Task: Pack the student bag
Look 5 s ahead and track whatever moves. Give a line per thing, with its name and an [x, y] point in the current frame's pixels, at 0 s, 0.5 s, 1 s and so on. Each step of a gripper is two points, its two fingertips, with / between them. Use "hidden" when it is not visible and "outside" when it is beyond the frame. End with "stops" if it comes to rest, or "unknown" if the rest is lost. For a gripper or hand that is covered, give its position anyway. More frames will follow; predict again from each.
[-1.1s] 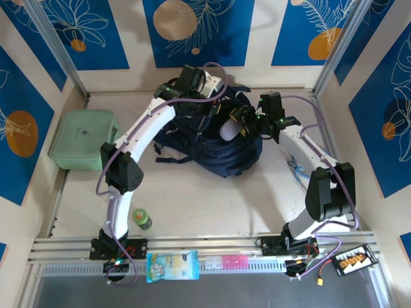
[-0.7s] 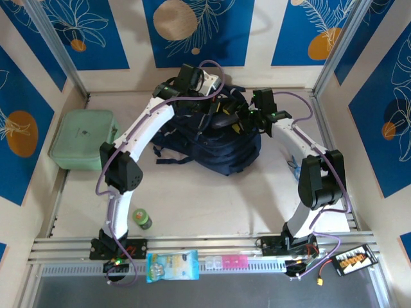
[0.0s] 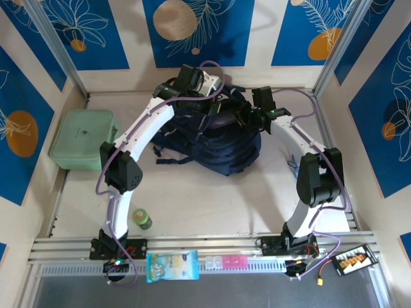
navy blue backpack: [209, 128] [209, 128] [211, 129] [211, 129] [211, 129] [213, 129] [216, 128] [217, 128] [217, 128] [218, 128] [214, 128]
robot's left gripper: [218, 108]/[218, 108] [218, 107]/[218, 107] [202, 123]/[213, 127] [183, 132]/[190, 128] [192, 135]/[195, 132] [200, 134]/[200, 134] [206, 130]/[206, 130] [206, 130]/[206, 130] [206, 130]/[206, 130] [206, 132]/[206, 132] [205, 134]/[205, 133]
robot's right gripper: [234, 115]/[239, 121] [228, 114]/[231, 119] [253, 130]/[264, 139] [236, 139]/[249, 146] [236, 138]/[248, 145] [232, 140]/[244, 147] [210, 151]/[219, 153] [214, 150]/[219, 151] [217, 149]/[218, 149] [231, 154]/[232, 154] [243, 150]/[244, 150]

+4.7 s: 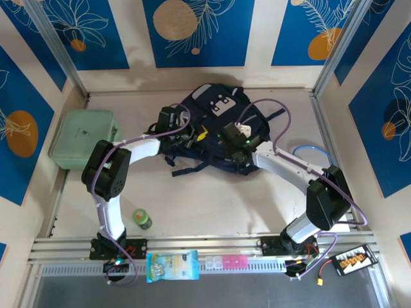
navy blue backpack: [218, 129] [212, 128] [203, 129] [196, 132] stops
robot's left gripper: [206, 132]/[206, 132] [195, 134]/[199, 128] [168, 141]/[176, 132] [170, 145]/[173, 140] [171, 145]/[171, 145] [171, 143]/[171, 143] [173, 142]/[173, 142] [156, 128]/[171, 124] [107, 155]/[131, 149] [115, 148]/[139, 148] [126, 146]/[148, 149]
robot's right gripper: [239, 152]/[239, 152] [235, 152]/[236, 152] [193, 149]/[193, 149] [183, 153]/[183, 153] [199, 153]/[199, 153] [230, 142]/[230, 142] [232, 130]/[233, 130] [245, 120]/[260, 122] [282, 138]/[304, 148] [276, 143]/[298, 149] [265, 143]/[286, 145]

